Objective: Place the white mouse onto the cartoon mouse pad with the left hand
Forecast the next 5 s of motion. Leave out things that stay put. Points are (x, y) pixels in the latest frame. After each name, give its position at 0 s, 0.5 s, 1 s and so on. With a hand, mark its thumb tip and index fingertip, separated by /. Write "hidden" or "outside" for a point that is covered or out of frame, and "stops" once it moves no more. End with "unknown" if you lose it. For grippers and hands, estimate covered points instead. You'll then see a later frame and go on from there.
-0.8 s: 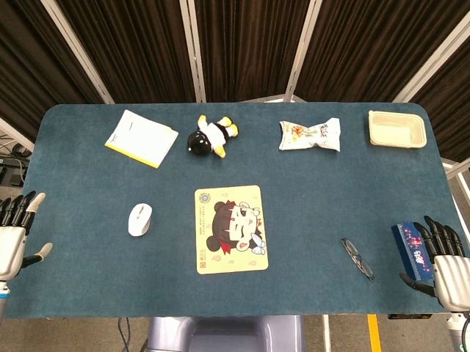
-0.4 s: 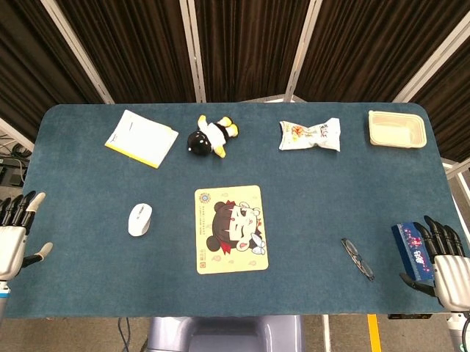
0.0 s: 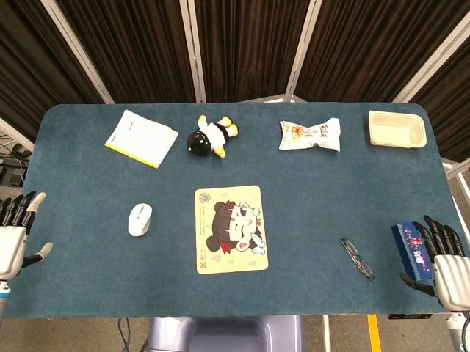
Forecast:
white computer mouse: (140, 219) (140, 219) (140, 219) (140, 219) (140, 219) (140, 219) (140, 219) (140, 220) (143, 221) (160, 214) (196, 217)
left robot hand: (51, 245)/(43, 194) (60, 241)/(56, 191) (81, 234)/(96, 194) (111, 228)/(132, 207) (134, 227)/(154, 216) (133, 223)/(154, 212) (132, 221)/(154, 211) (133, 221)/(156, 212) (135, 222)/(159, 214) (151, 216)/(177, 208) (186, 219)/(212, 212)

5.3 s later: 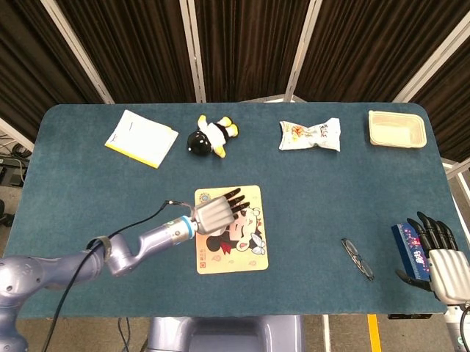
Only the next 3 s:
white computer mouse: (219, 220) (236, 221) stops
left robot hand: (209, 221)/(236, 216) (228, 222)/(253, 219) (230, 223)/(261, 212) (181, 220)/(214, 191) (111, 225)/(137, 179) (67, 243)/(77, 191) (51, 252)/(51, 200)

